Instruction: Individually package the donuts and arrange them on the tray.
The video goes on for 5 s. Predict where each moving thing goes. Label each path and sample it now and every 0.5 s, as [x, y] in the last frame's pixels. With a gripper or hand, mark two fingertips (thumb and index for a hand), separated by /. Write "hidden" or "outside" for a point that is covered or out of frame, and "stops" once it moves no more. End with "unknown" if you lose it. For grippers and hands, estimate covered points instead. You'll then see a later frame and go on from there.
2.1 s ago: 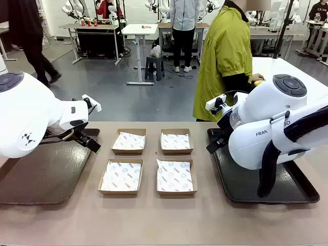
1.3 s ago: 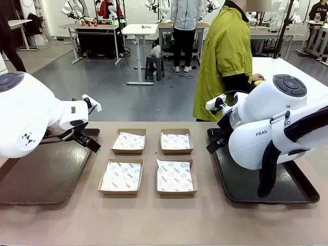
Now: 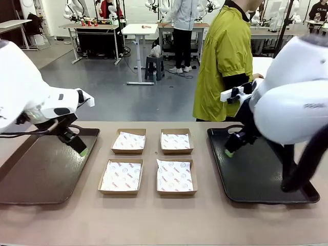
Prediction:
small black serving tray: hidden hidden [269, 84] [264, 82] [250, 82] [231, 84] [191, 85] [162, 87] [156, 91] [156, 95] [151, 99]
red glazed donut: hidden hidden hidden [270, 82] [254, 83] [228, 84] [181, 84] [150, 86] [144, 90] [142, 94] [137, 100]
chocolate sprinkled donut: hidden hidden [275, 78] [270, 76] [259, 78] [244, 82] [203, 86] [174, 89] [170, 93] [172, 97] [168, 102]
purple frosted donut: hidden hidden hidden [249, 79] [236, 78] [215, 77] [178, 77] [154, 78] [149, 80] [148, 83] [141, 88]
yellow frosted donut: hidden hidden [256, 76] [250, 74] [241, 74] [230, 76] [198, 79] [176, 81] [173, 83] [174, 86] [169, 90]
hand on the left: outside outside outside [260, 90]/[255, 93] [240, 86]/[236, 90] [206, 80]/[204, 86] [163, 77]/[160, 84] [136, 77]/[132, 83] [129, 80]/[124, 85] [125, 83]/[120, 89] [116, 88]/[112, 94]
hand on the right: [262, 78]/[265, 80] [259, 75]/[262, 77] [256, 73]/[259, 74] [254, 71]/[257, 72] [251, 73]/[255, 74] [247, 77]/[251, 78] [215, 83]/[219, 86] [192, 87]/[196, 90] [191, 90]/[195, 94] [196, 93]/[199, 98] [192, 97]/[195, 101]
robot's left gripper: [84, 154]/[67, 141] [66, 157]/[50, 143] [72, 148]/[56, 142] [41, 104]/[44, 122] [11, 112]/[20, 137] outside/[4, 149] outside stops
robot's right gripper: [249, 143]/[229, 154] [273, 145]/[251, 158] [268, 144]/[246, 148] [298, 123]/[295, 101] outside outside stops

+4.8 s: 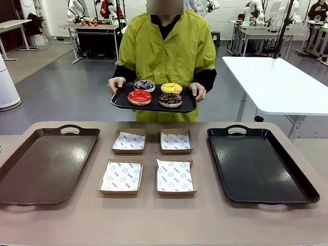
small black serving tray: [154, 97] [147, 102] [148, 103] [155, 99] [160, 96] stops
red glazed donut: [139, 98] [132, 103] [133, 104] [140, 100] [147, 97] stops
chocolate sprinkled donut: [170, 100] [165, 105] [165, 105] [170, 101] [175, 99] stops
purple frosted donut: [145, 86] [136, 91] [136, 92] [143, 89] [149, 86] stops
yellow frosted donut: [171, 89] [165, 93] [164, 93] [170, 90] [175, 88] stops
hand on the left: [120, 86]/[116, 92] [111, 92]/[107, 97] [111, 93]/[107, 98] [120, 90]/[116, 96] [127, 88]/[123, 94] stops
hand on the right: [195, 95]/[198, 100] [188, 99]/[192, 103] [187, 99]/[191, 103] [192, 95]/[196, 100] [195, 93]/[199, 98] [194, 92]/[199, 97] stops
robot's left gripper: outside outside outside/[1, 146] [53, 107]/[38, 122] [98, 143]/[74, 146] [112, 167]/[88, 167] [118, 171]/[94, 170] [115, 174]/[94, 173] [112, 177]/[98, 176] [106, 176]/[104, 176] [106, 175]/[106, 175]

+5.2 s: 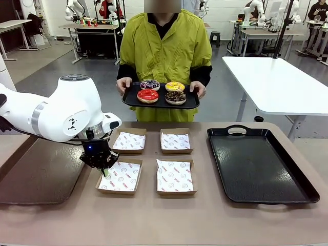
paper-lined cardboard box: [120, 176] [121, 167] [122, 143] [122, 126] [123, 121] [123, 120] [123, 120] [123, 120] [122, 121] [121, 122] [111, 127]
red glazed donut: [148, 96] [147, 96] [148, 94] [150, 93] [151, 93] [148, 90] [142, 85] [130, 109] [126, 117] [125, 121] [116, 127]
hand on the left: [128, 86]/[124, 92] [128, 86]/[124, 92] [128, 85]/[124, 92] [128, 84]/[124, 90] [147, 85]/[143, 90] [158, 84]/[152, 90] [153, 82]/[145, 88] [144, 105]/[140, 113] [135, 105]/[133, 112] [128, 98]/[125, 103] [124, 94]/[121, 97]
hand on the right: [191, 91]/[198, 96] [191, 89]/[198, 95] [195, 90]/[199, 95] [198, 90]/[200, 95] [199, 90]/[201, 94] [199, 90]/[201, 94] [198, 90]/[201, 95] [199, 91]/[201, 95] [197, 92]/[200, 96] [195, 93]/[197, 97] [194, 93]/[196, 97]
robot's left gripper: [106, 175]/[106, 175] [106, 171]/[105, 171] [107, 139]/[106, 139] [105, 119]/[104, 119] [107, 119]/[107, 119] [107, 118]/[106, 118] [107, 119]/[106, 119] [107, 119]/[106, 119] [107, 119]/[106, 119] [107, 119]/[106, 119] [92, 117]/[92, 117]

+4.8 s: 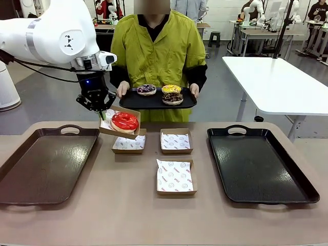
paper-lined cardboard box: [120, 122] [97, 133] [75, 143] [56, 152] [56, 152] [51, 157] [43, 166] [44, 167] [44, 168] [45, 169] [47, 170]
small black serving tray: [158, 98] [159, 97] [160, 96] [162, 96] [166, 95] [169, 94] [167, 93] [165, 93] [163, 94] stops
red glazed donut: [125, 122] [103, 134] [82, 145] [65, 154] [64, 154] [59, 159] [51, 167] [51, 168] [52, 169] [53, 170] [55, 171]
chocolate sprinkled donut: [173, 98] [174, 97] [175, 97] [177, 96] [181, 96] [183, 95] [181, 93] [179, 94] [177, 94] stops
purple frosted donut: [147, 90] [148, 89] [149, 88] [150, 87] [155, 86] [157, 85] [155, 85] [153, 85] [152, 85] stops
yellow frosted donut: [171, 90] [172, 89] [173, 89] [175, 88] [179, 87] [181, 86] [179, 86] [177, 86] [176, 86] stops
hand on the left: [124, 94]/[120, 97] [124, 93]/[121, 97] [125, 92]/[122, 96] [127, 91]/[124, 95] [132, 90]/[129, 94] [135, 89]/[132, 93] [132, 88]/[129, 92] [131, 88]/[127, 92] [129, 89]/[126, 93] stops
hand on the right: [193, 93]/[196, 97] [194, 93]/[197, 97] [195, 92]/[198, 96] [197, 92]/[200, 95] [201, 91]/[203, 95] [203, 91]/[206, 95] [201, 90]/[203, 94] [199, 89]/[201, 94] [197, 89]/[199, 94] stops
robot's left gripper: [103, 118]/[102, 118] [69, 121]/[69, 121] [43, 142]/[43, 142] [39, 149]/[39, 149] [40, 148]/[39, 148] [33, 154]/[32, 154] [26, 163]/[26, 163] [27, 164]/[26, 164] [27, 164]/[26, 164] [29, 166]/[28, 166] [31, 166]/[31, 166]
robot's right gripper: outside [305, 134]/[290, 114] [265, 141]/[242, 131] [253, 146]/[230, 136] [255, 145]/[232, 135] [236, 150]/[210, 144] [217, 165]/[191, 166] [209, 173]/[184, 175] [208, 174]/[183, 174] [207, 175]/[182, 175] [206, 179]/[181, 178]

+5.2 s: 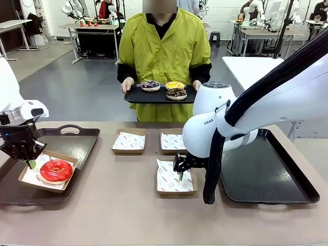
paper-lined cardboard box: [176, 177] [176, 177] [176, 177] [175, 177] [175, 177] [187, 148] [194, 125] [192, 120] stops
chocolate sprinkled donut: [176, 94] [175, 93] [175, 93] [176, 94] [177, 94] [176, 94] [175, 94] [175, 94] [176, 97] [182, 105] [187, 113]
hand on the left: [128, 90]/[125, 93] [127, 89]/[124, 92] [127, 89]/[124, 92] [128, 89]/[125, 92] [129, 88]/[125, 92] [127, 86]/[124, 94] [142, 82]/[141, 88] [171, 83]/[175, 84] [181, 92]/[185, 96] [186, 98]/[189, 105] [191, 104]/[193, 113]
robot's left gripper: [32, 168]/[32, 168] [38, 167]/[30, 167] [41, 167]/[28, 167] [45, 166]/[23, 165] [49, 159]/[24, 161] [26, 136]/[12, 149] outside outside outside stops
robot's right gripper: [206, 180]/[181, 179] [196, 182]/[188, 181] [192, 181]/[191, 181] [192, 181]/[192, 181] [192, 179]/[192, 179] [209, 145]/[209, 145] [212, 122]/[212, 122] [210, 120]/[209, 120] stops

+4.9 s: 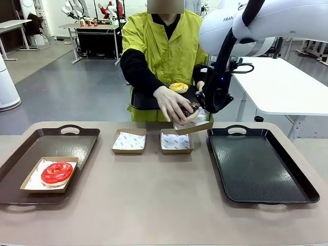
paper-lined cardboard box: [193, 119] [192, 120] [192, 120] [199, 121] [235, 131] [246, 149] [249, 160] stops
small black serving tray: [166, 97] [166, 98] [161, 98] [154, 99] [152, 99] [156, 98] [160, 96] [162, 95] [165, 94] stops
chocolate sprinkled donut: [187, 112] [190, 118] [190, 119] [197, 120] [231, 130] [242, 148] [245, 159] stops
purple frosted donut: hidden hidden [148, 90] [142, 91] [140, 91] [144, 90] [148, 88] [151, 87] [154, 86] stops
yellow frosted donut: [178, 88] [178, 88] [174, 89] [167, 90] [165, 90] [169, 90] [173, 89] [175, 88] [178, 87] stops
hand on the left: [191, 104]/[193, 112] [192, 106]/[196, 115] [132, 95]/[132, 105] [119, 94]/[115, 99] [118, 94]/[114, 98] [122, 93]/[118, 96] [126, 91]/[123, 94] [129, 89]/[125, 92] [132, 88]/[128, 91] stops
hand on the right: [199, 90]/[202, 94] [199, 91]/[202, 95] [195, 92]/[198, 95] [188, 94]/[192, 97] [187, 94]/[190, 97] [191, 94]/[194, 97] [195, 93]/[198, 97] [197, 92]/[200, 96] [199, 91]/[202, 95] stops
robot's left gripper: outside outside outside outside [10, 104]/[5, 125] [64, 107]/[49, 120] [90, 122]/[71, 129] [105, 134]/[85, 135] [115, 129]/[95, 128] stops
robot's right gripper: [209, 120]/[209, 119] [209, 120]/[209, 119] [209, 120]/[209, 119] [211, 120]/[211, 120] [254, 129]/[253, 129] [268, 151]/[268, 151] [266, 161]/[266, 161] stops

